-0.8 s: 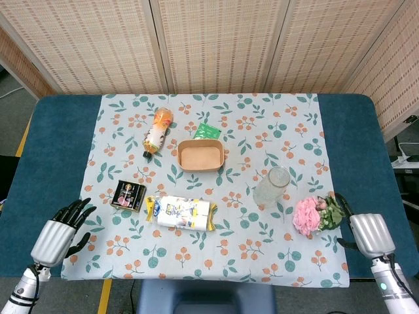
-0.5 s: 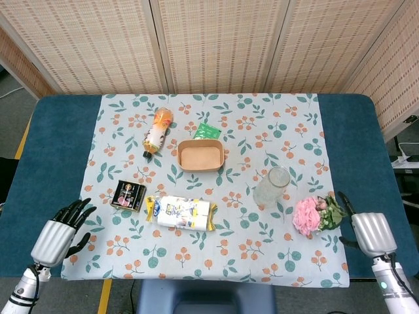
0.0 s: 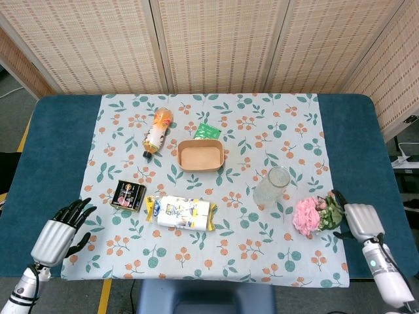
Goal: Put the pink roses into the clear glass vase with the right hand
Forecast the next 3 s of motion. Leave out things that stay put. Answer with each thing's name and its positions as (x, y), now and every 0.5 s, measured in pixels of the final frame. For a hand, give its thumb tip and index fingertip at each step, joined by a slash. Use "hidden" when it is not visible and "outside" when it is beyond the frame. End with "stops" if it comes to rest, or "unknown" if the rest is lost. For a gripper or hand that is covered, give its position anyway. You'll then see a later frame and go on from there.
pink rose bouquet: (319, 215) (318, 218) (312, 227) (306, 211) (295, 196) (296, 189) (287, 183)
right robot hand: (334, 233)/(333, 190) (325, 231)/(320, 199) (326, 236)/(316, 205) (326, 215)/(312, 182) (313, 199)/(297, 168) (312, 194)/(297, 164) (304, 199)/(297, 155)

